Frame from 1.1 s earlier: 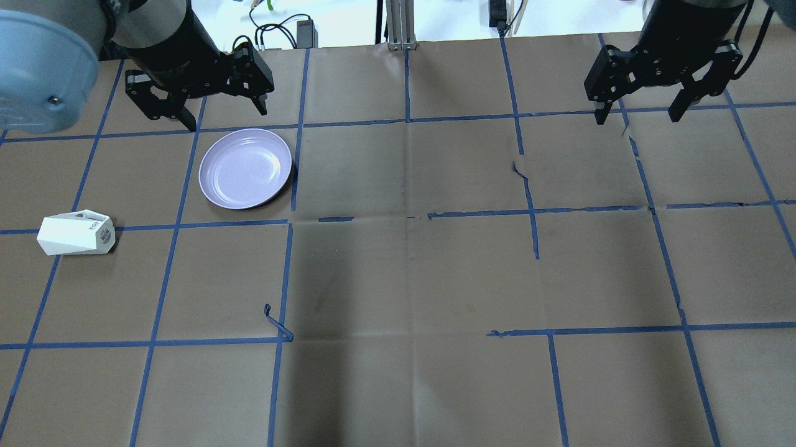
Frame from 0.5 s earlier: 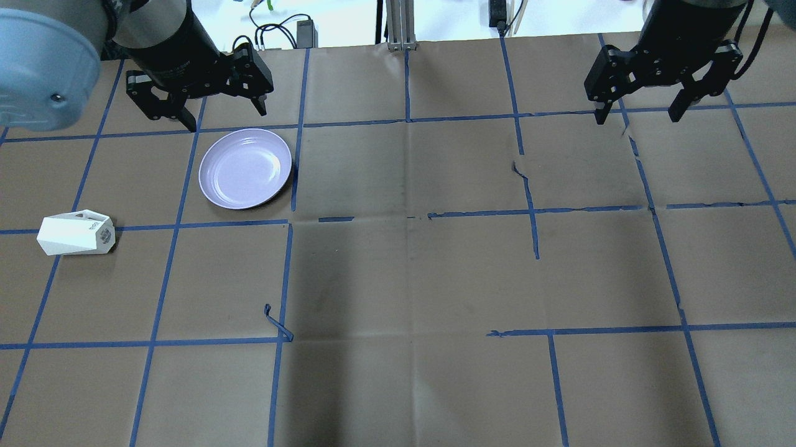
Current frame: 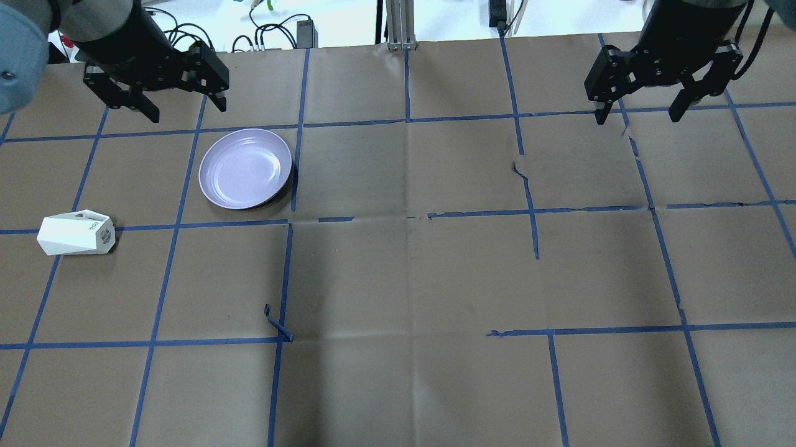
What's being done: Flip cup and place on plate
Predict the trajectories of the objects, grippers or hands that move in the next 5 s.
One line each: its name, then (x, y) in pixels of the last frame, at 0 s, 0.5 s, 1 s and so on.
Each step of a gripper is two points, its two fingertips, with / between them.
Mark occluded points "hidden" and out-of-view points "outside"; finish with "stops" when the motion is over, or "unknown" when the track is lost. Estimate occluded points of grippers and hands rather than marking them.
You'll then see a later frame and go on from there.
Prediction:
white faceted cup: (76, 233) (76, 233) (76, 233) (76, 233) (76, 233) (76, 233) (76, 233) (76, 233) (76, 229) (44, 207) (26, 166)
robot's left gripper: (163, 117)/(225, 106) (30, 121)/(85, 118) outside outside outside (28, 224)/(17, 207) (50, 227)/(33, 211) (57, 222)/(42, 209) (58, 216)/(55, 214) (21, 188)/(20, 187) outside

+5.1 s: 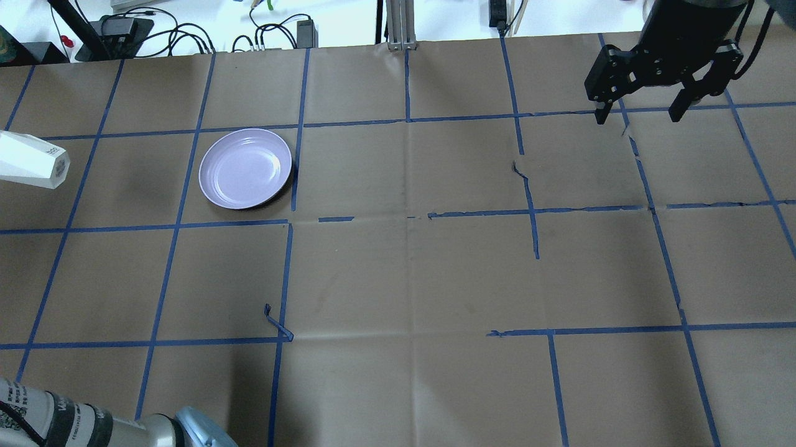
white faceted cup: (24, 159) (75, 116) (161, 84) (195, 110) (222, 142) (238, 160) stops
robot's left gripper: outside (68, 83)/(69, 82) (175, 57)/(178, 57) (228, 88)/(230, 88) (246, 124)/(248, 124) (250, 143)/(253, 143) (229, 128)/(259, 130) (203, 119)/(256, 120) (204, 136)/(264, 133) (196, 144)/(259, 142) (195, 143)/(259, 141)

